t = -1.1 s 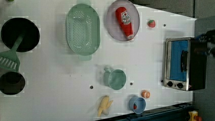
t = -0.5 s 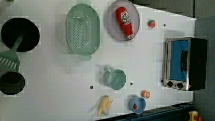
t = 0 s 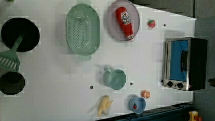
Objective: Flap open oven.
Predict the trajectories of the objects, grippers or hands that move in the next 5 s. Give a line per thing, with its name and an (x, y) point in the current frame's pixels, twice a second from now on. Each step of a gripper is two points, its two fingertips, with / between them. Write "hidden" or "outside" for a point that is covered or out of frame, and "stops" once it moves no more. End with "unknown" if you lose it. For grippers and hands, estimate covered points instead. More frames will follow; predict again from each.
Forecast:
blue oven door with black handle: (178, 60) (178, 60) (178, 60) (178, 60) (178, 60) (178, 60) (177, 60) (172, 60) (164, 60) (161, 60) (160, 60)
robot gripper: (209, 84)/(209, 81) (202, 78)/(202, 76) (206, 68)/(206, 67) (198, 61)/(198, 60) (190, 62)/(190, 61) (184, 63)/(184, 61) (181, 62)/(181, 60) (171, 60)/(171, 58) (159, 60)/(159, 58) (155, 60)/(155, 59) (152, 58)/(152, 56)

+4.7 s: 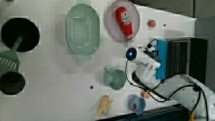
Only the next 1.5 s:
robot gripper: (154, 60)/(154, 59) (150, 56)/(150, 54) (157, 49)/(156, 44) (178, 48)/(173, 44)

